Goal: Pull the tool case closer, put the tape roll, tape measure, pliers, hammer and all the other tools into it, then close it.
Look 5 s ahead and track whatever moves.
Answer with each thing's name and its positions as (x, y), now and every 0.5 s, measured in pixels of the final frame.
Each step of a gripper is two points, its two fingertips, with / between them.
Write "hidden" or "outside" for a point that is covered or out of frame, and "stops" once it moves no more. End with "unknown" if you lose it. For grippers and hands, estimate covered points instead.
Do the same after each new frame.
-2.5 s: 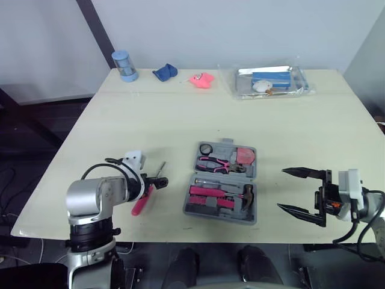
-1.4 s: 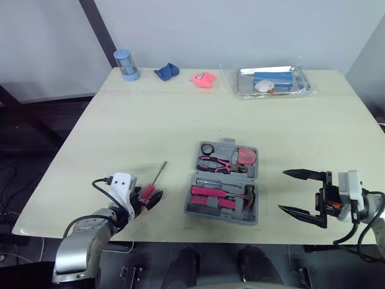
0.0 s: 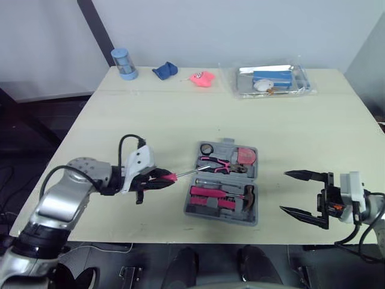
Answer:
pink-handled screwdriver: (173, 176) (202, 197) (212, 207) (220, 210) stops
left gripper: (176, 181)/(171, 173) (197, 201)/(196, 190) (207, 211)/(207, 202) (216, 213)/(215, 205) (218, 212)/(213, 201) (218, 211)/(208, 196) (221, 202)/(222, 193) (220, 207)/(220, 204) (219, 211)/(219, 209) (209, 200)/(209, 198) (188, 179)/(188, 177)
right gripper: (279, 207)/(283, 173) (281, 209)/(286, 176) (283, 216)/(287, 182) (284, 218)/(289, 184) (283, 217)/(288, 183) (282, 216)/(287, 182) (282, 216)/(288, 182) (282, 214)/(288, 181) (281, 213)/(287, 180) (277, 203)/(283, 177) (268, 186)/(270, 177)

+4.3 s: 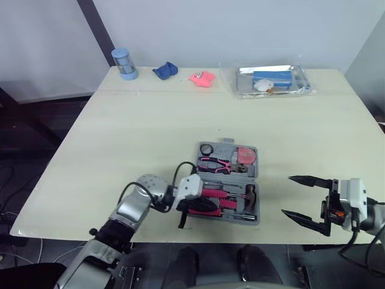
pink-handled screwdriver: (219, 213) (219, 213) (219, 213) (219, 213) (219, 213) (218, 213) (225, 230) (226, 235) (225, 234) (224, 232) (223, 231)
grey tool case: (225, 183) (225, 183) (225, 183) (225, 183) (225, 183) (225, 183) (229, 195) stops
left gripper: (218, 208)/(217, 206) (197, 188)/(196, 186) (182, 172)/(181, 170) (190, 176)/(189, 175) (194, 175)/(194, 174) (198, 174)/(197, 173) (199, 190)/(198, 188) (200, 193)/(199, 192) (199, 192)/(199, 190) (195, 190)/(194, 188) (200, 197)/(199, 195)
right gripper: (281, 210)/(288, 178) (272, 192)/(275, 177) (263, 180)/(264, 177) (256, 182)/(257, 180) (253, 181)/(254, 179) (251, 181)/(253, 179) (255, 189)/(256, 187) (256, 193)/(257, 191) (256, 193)/(257, 191) (261, 189)/(263, 185) (263, 174)/(270, 166)

